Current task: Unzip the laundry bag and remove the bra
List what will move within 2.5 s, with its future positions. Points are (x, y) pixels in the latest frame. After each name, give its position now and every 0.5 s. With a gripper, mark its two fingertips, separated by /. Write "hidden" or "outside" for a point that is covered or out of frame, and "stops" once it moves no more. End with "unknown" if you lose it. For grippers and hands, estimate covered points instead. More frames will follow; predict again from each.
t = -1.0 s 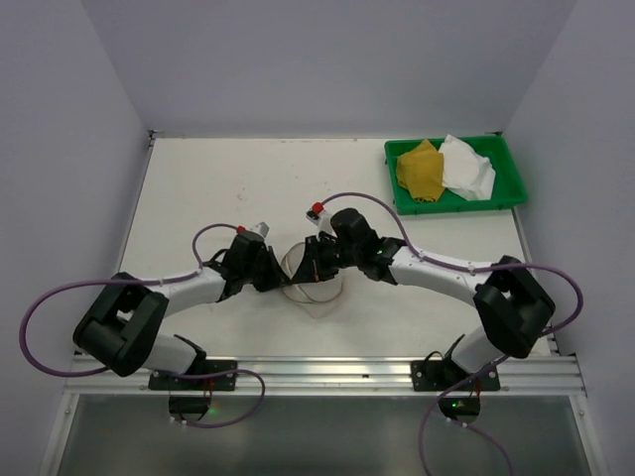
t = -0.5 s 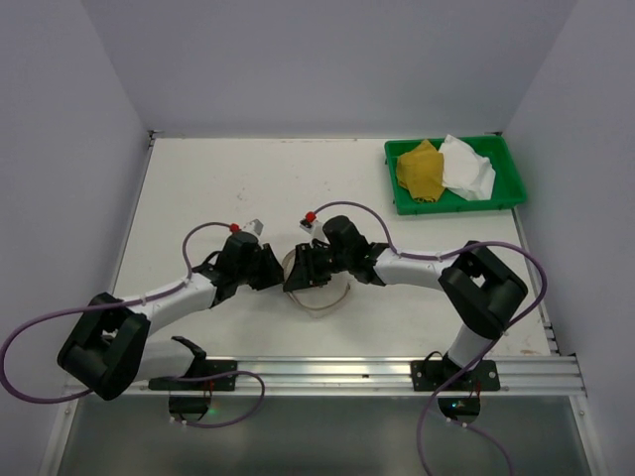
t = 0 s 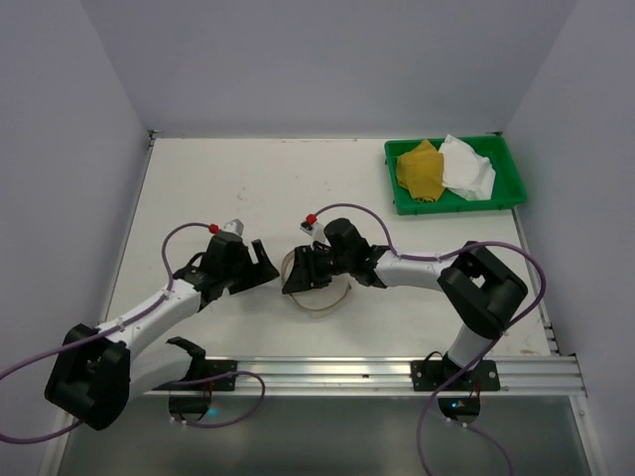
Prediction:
robot's left gripper: (254, 282)/(277, 273) (228, 272)/(258, 260) (218, 253)/(249, 242) (183, 232)/(219, 221) (130, 244)/(169, 230) (136, 245)/(174, 231)
robot's right gripper: (283, 291)/(293, 289) (278, 292)/(294, 289) (287, 242)/(312, 235) (431, 205)/(469, 211) (464, 239)/(502, 243) (465, 244)/(503, 246)

